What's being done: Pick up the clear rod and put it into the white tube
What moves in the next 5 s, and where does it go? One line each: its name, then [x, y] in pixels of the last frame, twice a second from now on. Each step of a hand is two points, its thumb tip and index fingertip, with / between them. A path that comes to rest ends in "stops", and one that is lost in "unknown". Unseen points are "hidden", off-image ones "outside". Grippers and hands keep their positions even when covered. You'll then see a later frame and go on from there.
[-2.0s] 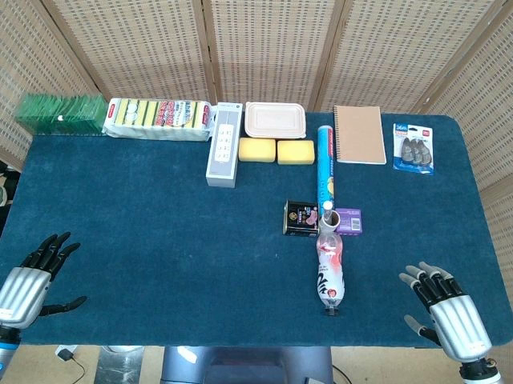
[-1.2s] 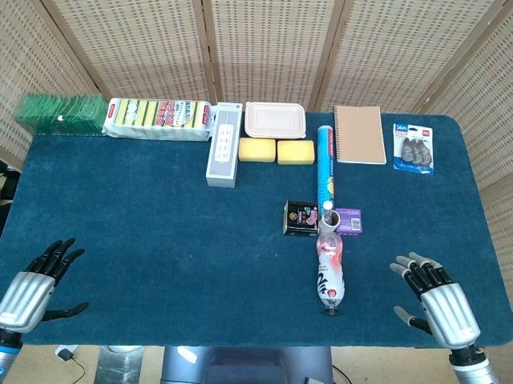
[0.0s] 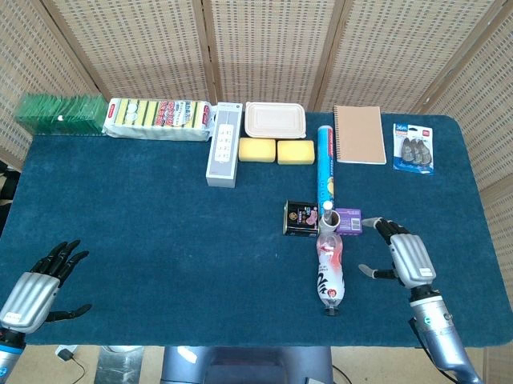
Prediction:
right robot hand: [359, 266]/[362, 222] [345, 260]/[350, 217] [333, 254]/[336, 211] [325, 243]/[331, 201] [333, 234]/[335, 198] [338, 232]/[339, 192] [329, 232]/[334, 192] [323, 228]/[331, 188] [323, 226]/[330, 190] [321, 226]/[329, 194] [319, 225]/[327, 199]

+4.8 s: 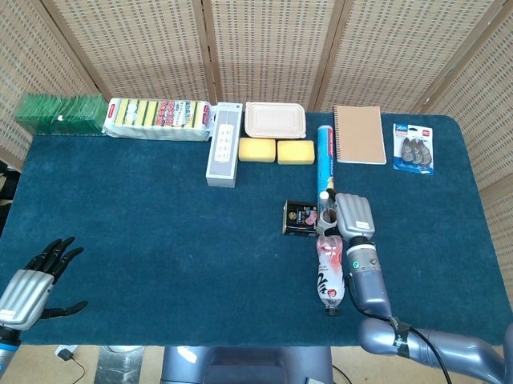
clear rod with white cap: [325, 213] [325, 215] [325, 215] [324, 215] [323, 218] [323, 222] [322, 223] [324, 221] [326, 220] [324, 218] [322, 217]
right robot hand: [318, 226]/[327, 198] [319, 224]/[328, 200] [320, 223]/[328, 202] [319, 222]/[328, 204] [317, 222]/[326, 207] [315, 222]/[324, 209] [313, 220]/[321, 210] [314, 218]/[323, 206] [316, 214]/[325, 205] [312, 212]/[321, 203] [309, 210]/[319, 201]

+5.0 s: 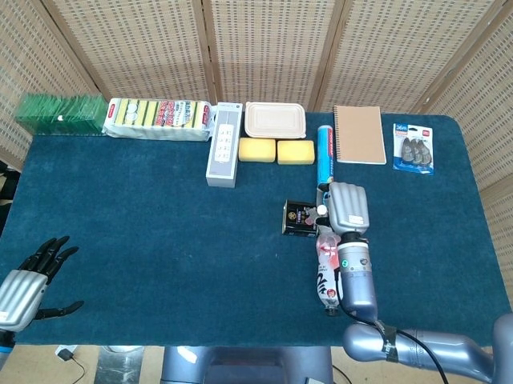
clear rod with white cap: [322, 217] [325, 214] [328, 214] [339, 208] [359, 206] [375, 203] [372, 212] [368, 222] [374, 214] [369, 218] [359, 220]
right robot hand: [309, 210]/[319, 201] [312, 205]/[321, 198] [314, 202]/[324, 196] [324, 194]/[334, 190] [345, 191]/[356, 190] [362, 188]/[373, 188] [359, 200]/[370, 198] [355, 212]/[365, 209] [358, 201]/[370, 199] [357, 206]/[367, 204] [348, 209]/[358, 207]

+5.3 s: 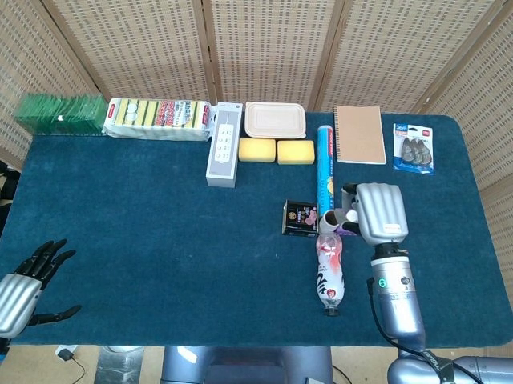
clear rod with white cap: [349, 221] [340, 215] [329, 220] [320, 222] [319, 218] [323, 214] [325, 216] [324, 215] [325, 214] [324, 216] [322, 218]
right robot hand: [337, 210]/[346, 207] [329, 205]/[337, 201] [319, 209]/[327, 206] [309, 212]/[317, 209] [307, 207]/[315, 203] [313, 204]/[320, 198] [315, 206]/[321, 200] [314, 205]/[321, 199] [316, 204]/[322, 198] [315, 208]/[320, 201] [311, 210]/[316, 201]

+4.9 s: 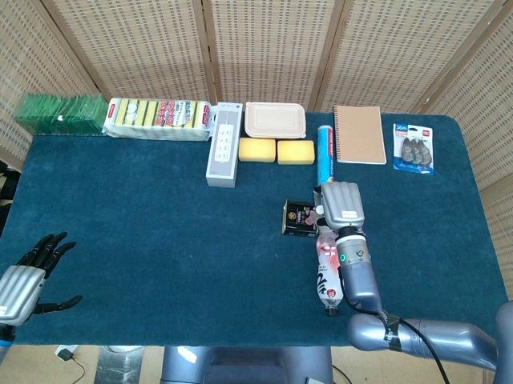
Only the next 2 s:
right robot hand: [311, 210]/[317, 203] [309, 207]/[314, 192] [322, 203]/[324, 186] [344, 207]/[345, 184] [358, 240]/[360, 209]

